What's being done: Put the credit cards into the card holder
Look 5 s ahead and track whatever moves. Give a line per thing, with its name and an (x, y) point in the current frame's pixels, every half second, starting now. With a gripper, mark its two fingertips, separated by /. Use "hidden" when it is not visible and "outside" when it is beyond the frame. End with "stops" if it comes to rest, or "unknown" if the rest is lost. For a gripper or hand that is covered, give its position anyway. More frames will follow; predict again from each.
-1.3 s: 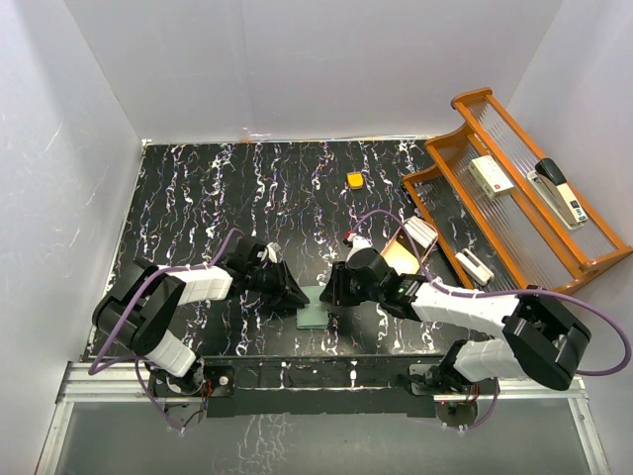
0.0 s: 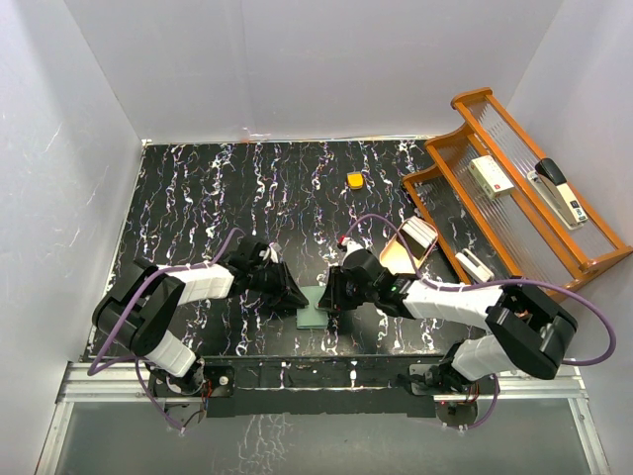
robot's left gripper: (303, 306)/(307, 303) (304, 305)/(307, 303) (304, 305)/(307, 303) (305, 306)/(308, 303) (305, 306)/(308, 303) (305, 305)/(308, 303) (305, 305)/(308, 303) (305, 305)/(308, 303) (305, 305)/(309, 302) (295, 284)/(306, 279) (257, 235)/(289, 224)
robot's right gripper: (320, 303)/(325, 303) (320, 305)/(324, 305) (319, 305)/(323, 305) (317, 302)/(321, 301) (319, 302)/(322, 302) (318, 303)/(321, 303) (318, 303)/(320, 303) (318, 303)/(320, 303) (318, 303)/(320, 303) (323, 289)/(332, 287) (322, 248)/(358, 241)

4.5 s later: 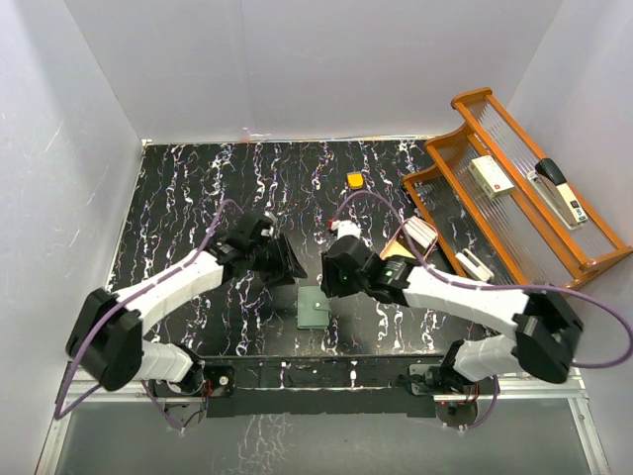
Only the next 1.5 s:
robot's left gripper: (294, 281)/(305, 275) (255, 234)/(287, 224) (235, 256)/(266, 245) (236, 263)/(266, 251)
robot's right gripper: (322, 286)/(333, 284) (322, 247)/(358, 241) (339, 256)/(373, 253) (338, 255)/(372, 255)

